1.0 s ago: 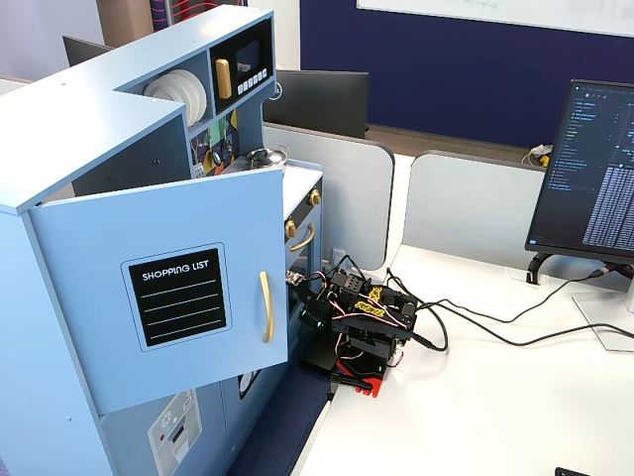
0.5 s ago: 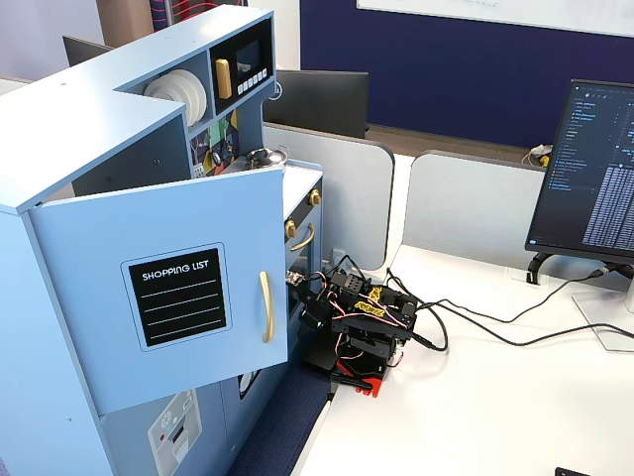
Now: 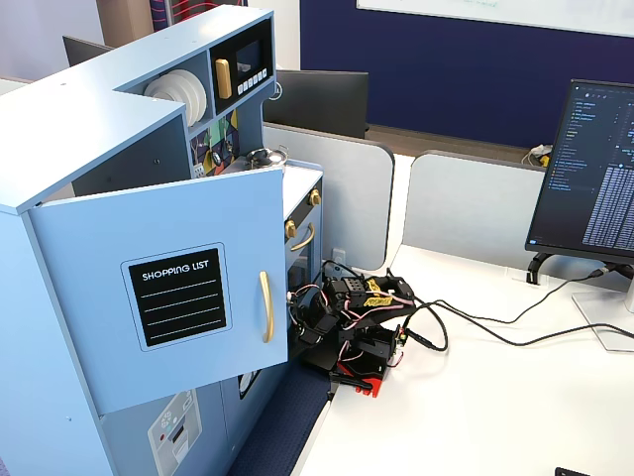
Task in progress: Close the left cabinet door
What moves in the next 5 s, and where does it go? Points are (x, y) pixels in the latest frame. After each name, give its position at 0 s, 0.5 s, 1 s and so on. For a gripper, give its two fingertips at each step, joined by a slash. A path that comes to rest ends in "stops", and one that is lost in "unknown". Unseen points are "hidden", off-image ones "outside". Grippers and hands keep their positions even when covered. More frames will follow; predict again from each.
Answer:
blue cabinet door with shopping list: (170, 283) (170, 283) (170, 283) (169, 281) (165, 276) (151, 266) (135, 256) (126, 252) stops
black robot gripper: (285, 355)/(292, 362) (302, 376)/(316, 383) (308, 385)/(324, 389) (291, 386)/(306, 393) (266, 370)/(277, 380) (231, 333)/(239, 343) (200, 300)/(204, 311) (185, 296)/(188, 306) (207, 300)/(210, 311) (248, 310)/(251, 318) (284, 321)/(288, 326)

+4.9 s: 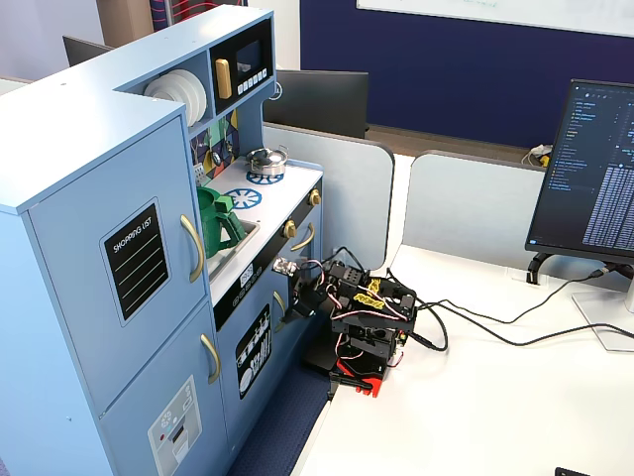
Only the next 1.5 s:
black robot gripper: (280, 318)/(284, 323) (298, 331)/(301, 336) stops

